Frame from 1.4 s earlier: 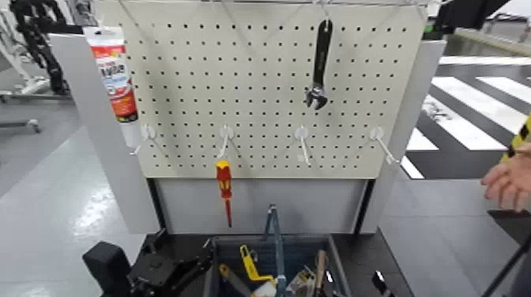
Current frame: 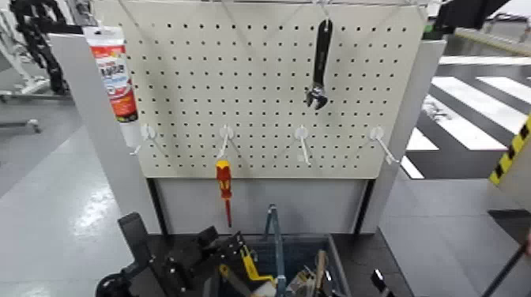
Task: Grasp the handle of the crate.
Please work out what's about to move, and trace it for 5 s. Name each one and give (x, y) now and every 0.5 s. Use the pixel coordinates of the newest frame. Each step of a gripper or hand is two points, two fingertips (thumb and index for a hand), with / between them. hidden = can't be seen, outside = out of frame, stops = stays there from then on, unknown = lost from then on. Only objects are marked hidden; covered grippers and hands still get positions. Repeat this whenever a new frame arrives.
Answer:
blue-gray tool crate with handle: (275, 270) (275, 270) (275, 270) (275, 270) (275, 270) (275, 271) (275, 272) (277, 273) (281, 277) (285, 280) (286, 282)
human hand: (527, 246)/(529, 253) outside outside outside outside outside outside (512, 218)/(520, 231) (509, 222)/(521, 240) (510, 220)/(522, 237) (512, 219)/(525, 236)
robot's left gripper: (215, 234)/(239, 239) (235, 242)/(247, 235) (252, 247)/(256, 228) (267, 249)/(265, 226) (274, 245)/(271, 223) (287, 242)/(285, 230) (290, 240)/(290, 239) (294, 244)/(293, 243) (298, 250)/(298, 249) (302, 258)/(302, 257) (305, 258)/(305, 257)

